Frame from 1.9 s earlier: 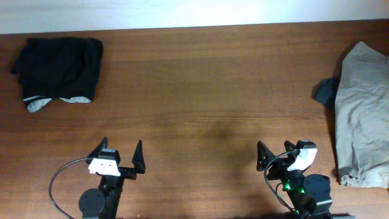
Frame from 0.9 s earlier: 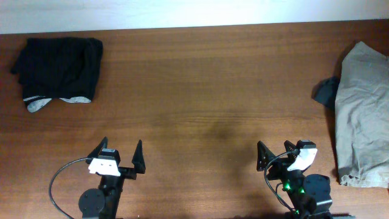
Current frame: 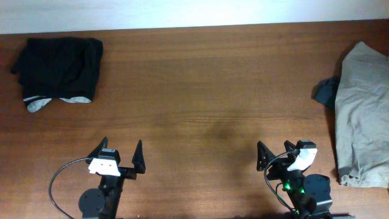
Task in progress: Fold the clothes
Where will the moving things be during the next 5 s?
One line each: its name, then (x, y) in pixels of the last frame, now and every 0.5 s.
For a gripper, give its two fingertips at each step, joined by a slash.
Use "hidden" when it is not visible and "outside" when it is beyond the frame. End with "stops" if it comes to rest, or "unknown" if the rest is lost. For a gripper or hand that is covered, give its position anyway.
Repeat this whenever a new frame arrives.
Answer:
khaki shorts: (366, 118) (366, 118) (366, 118) (366, 118) (366, 118) (366, 118) (367, 117) (367, 111) (366, 101) (354, 116) (348, 118)
robot's right gripper: (260, 143)/(285, 142) (260, 142)/(285, 142) (272, 126)/(304, 126) (343, 71)/(378, 84) (355, 88)/(383, 102) (361, 106)/(362, 106) (379, 94)/(379, 94) outside outside (378, 67)/outside (347, 93)/(358, 99)

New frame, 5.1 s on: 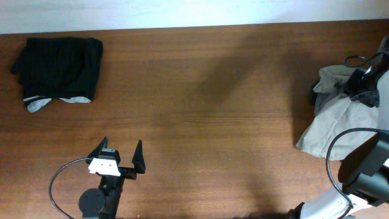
khaki shorts: (348, 117) (354, 111) stops
robot's right gripper: (349, 93)/(360, 100) (382, 81)/outside outside outside outside (365, 136)/(379, 162) (368, 141)/(384, 167) (365, 140)/(380, 166) (371, 148)/(371, 148) (386, 128)/outside (370, 137)/(386, 161)

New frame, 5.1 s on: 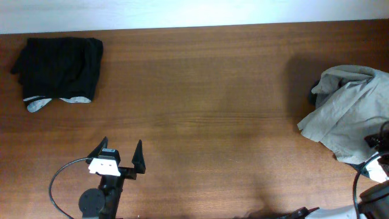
khaki shorts: (351, 113) (351, 112) (345, 106) (310, 102) (250, 128) stops
gray garment: hidden hidden hidden hidden (359, 108) (359, 108) (359, 108) (363, 105) hidden (374, 139) (374, 139)
robot's right gripper: (367, 138)/(379, 159) (371, 142)/(371, 142) outside (240, 33)/(240, 33) (263, 46)/(301, 36) (362, 87)/outside (360, 95)/(379, 117) (379, 99)/(379, 99) outside outside (327, 63)/(353, 73)

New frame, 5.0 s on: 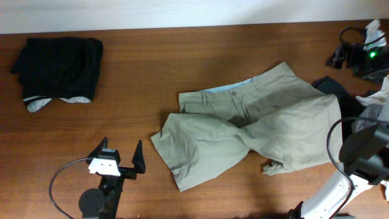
khaki shorts: (252, 128) (252, 128) (252, 128) (250, 127) (239, 124) (214, 123) (204, 123) stops
robot's left gripper: (108, 138)/(140, 141) (108, 138)/(140, 141) (108, 138)/(140, 141) (108, 138)/(140, 141) (108, 138)/(140, 141) (108, 138)/(140, 141) (108, 138)/(140, 141) (105, 136)/(138, 139) (107, 132)/(140, 138) (107, 73)/(141, 80) (154, 53)/(155, 54)
robot's right gripper: (327, 63)/(353, 73) (284, 53)/(284, 53) (279, 73)/(279, 73) (275, 79)/(275, 79) (228, 60)/(228, 60) (161, 77)/(161, 77) (189, 33)/(189, 33) (246, 54)/(246, 54) (272, 96)/(272, 96) (282, 119)/(282, 119) (288, 121)/(288, 121)

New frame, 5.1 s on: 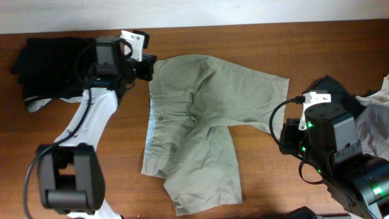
khaki shorts: (204, 123) (204, 123) (204, 123) (196, 118) (178, 108) stops
robot's left gripper: (156, 56)/(156, 56) (163, 55)/(163, 55) (164, 68)/(164, 68) (149, 70)/(149, 70) (124, 68)/(124, 68) (116, 43)/(116, 43) (108, 73)/(108, 73) (127, 131)/(127, 131) (142, 134)/(142, 134) stops
robot's right gripper: (288, 121)/(288, 121) (285, 119)/(285, 119) (285, 119)/(285, 119) (285, 119)/(285, 119) (282, 117)/(282, 117) (268, 126)/(268, 126) (255, 129)/(255, 129) (196, 152)/(196, 152) (163, 179)/(175, 163) (153, 189)/(164, 168) (169, 168)/(169, 167)

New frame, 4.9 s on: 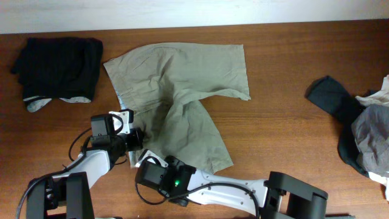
khaki shorts: (177, 108) (179, 105) (181, 102) (183, 100) (183, 100) (183, 100) (177, 111) (177, 112) (177, 112) (179, 111) (190, 109)
robot's left gripper: (144, 135)/(144, 135) (144, 135)/(144, 135) (144, 135)/(144, 135) (141, 137)/(141, 137) (160, 134)/(160, 134) (155, 147)/(155, 147) (127, 164)/(127, 164) (129, 132)/(129, 132) (135, 118)/(135, 118) (136, 115)/(136, 115) (137, 109)/(137, 109)
robot's right gripper: (164, 170)/(164, 169) (216, 106)/(216, 106) (272, 108)/(304, 105) (277, 102)/(304, 113) (276, 99)/(302, 111) (278, 99)/(304, 111) (276, 105)/(302, 116) (244, 59)/(244, 59) (226, 54)/(226, 54) (229, 68)/(229, 68) (263, 68)/(263, 68)

